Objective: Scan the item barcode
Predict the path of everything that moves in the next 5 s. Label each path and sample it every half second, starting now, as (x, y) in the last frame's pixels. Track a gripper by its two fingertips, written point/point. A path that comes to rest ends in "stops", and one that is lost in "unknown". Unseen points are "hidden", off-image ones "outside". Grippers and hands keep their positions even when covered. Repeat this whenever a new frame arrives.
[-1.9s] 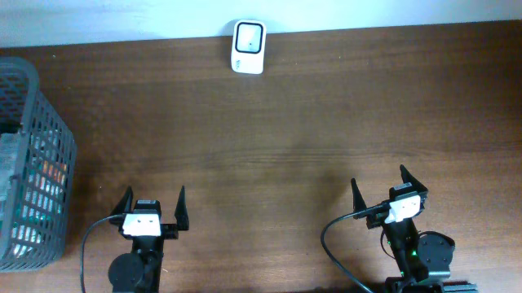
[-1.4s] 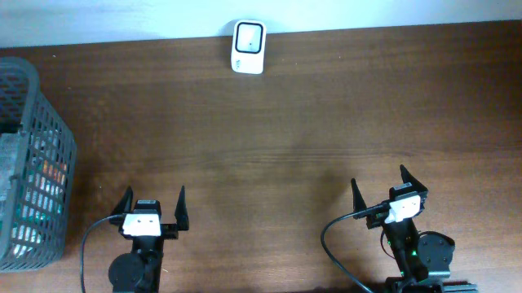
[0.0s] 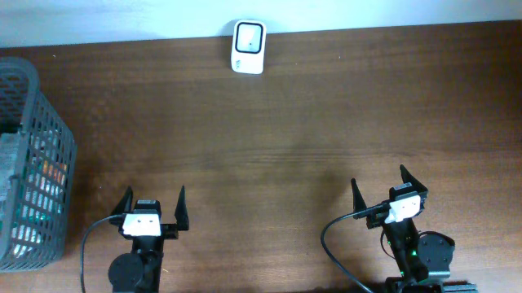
robot's left gripper: (133, 187)/(178, 187) (132, 187)/(178, 187) (133, 187)/(178, 187) (122, 158)/(173, 162) (122, 106)/(172, 110) outside/(42, 63) outside outside outside outside outside

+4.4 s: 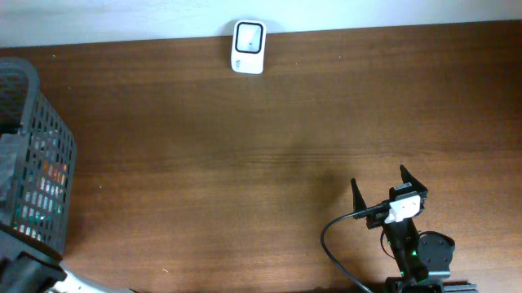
green-lidded jar: hidden hidden hidden (166, 90) (208, 113) (242, 135) (246, 138) stops
robot's left gripper: outside outside outside (71, 70)/(97, 60) (206, 104)/(228, 104) (233, 128)/(252, 129) (233, 130)/(262, 132) (145, 62)/(182, 56) outside outside/(13, 161) (33, 178)/(48, 165)

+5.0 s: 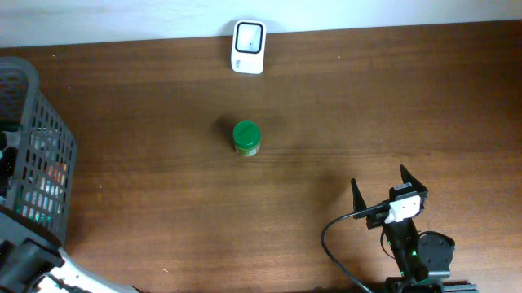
small orange tissue pack: (52, 175) (74, 138) (97, 100) (119, 63) (276, 102) (308, 131) (304, 142) stops
robot's left gripper: (33, 178)/(48, 165) (41, 169)/(41, 169) outside (117, 54)/(117, 54) (276, 92)/(276, 92) (311, 119)/(311, 119) (299, 135)/(318, 129) (284, 96)/(324, 107) (40, 55)/(97, 39) outside outside

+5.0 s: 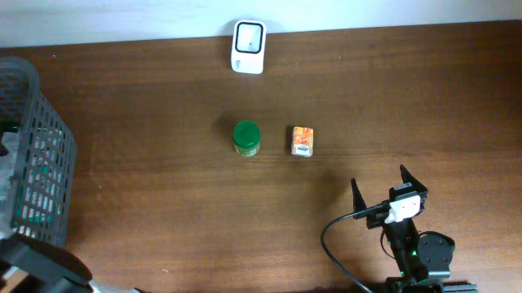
large green and white 3M packet: (13, 167) (13, 167) (13, 167) (14, 166) (8, 152) (21, 122) (146, 131) (185, 156) (198, 168) (201, 172) (201, 172)
robot's left gripper: outside outside/(14, 160) outside/(15, 160) (6, 177)/(20, 172) outside outside (145, 121)/(145, 121) (178, 152)/(178, 152) (177, 158)/(184, 153) (143, 145)/(179, 130) outside/(27, 49)

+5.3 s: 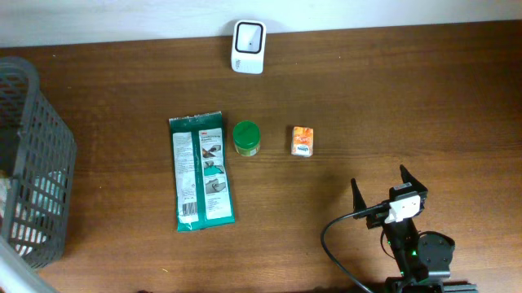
white tube with gold cap: (15, 213) (15, 213) (15, 213) (15, 213) (9, 203) (30, 175) (102, 143) (144, 168) (150, 177) stops
robot's left gripper: outside outside outside/(21, 197) (12, 215)/(12, 215) outside outside (84, 126)/(84, 126) (146, 169)/(146, 169) (143, 173)/(159, 169) (104, 101)/(134, 94) outside

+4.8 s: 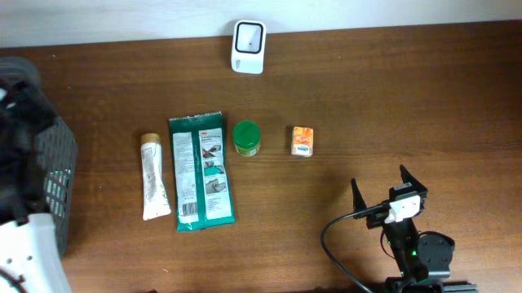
light teal wipes pack: (44, 198) (44, 198) (44, 198) (44, 194) (39, 187) (58, 129) (117, 118) (203, 139) (290, 160) (286, 164) (282, 168)
robot's left gripper: outside/(23, 89) outside (5, 209)/(26, 185) (39, 193)/(49, 183) (30, 180)/(30, 180) outside (147, 113)/(147, 113) (261, 125)/(261, 125) (290, 140)/(290, 140) (286, 146)/(294, 145) (288, 144)/(288, 144)

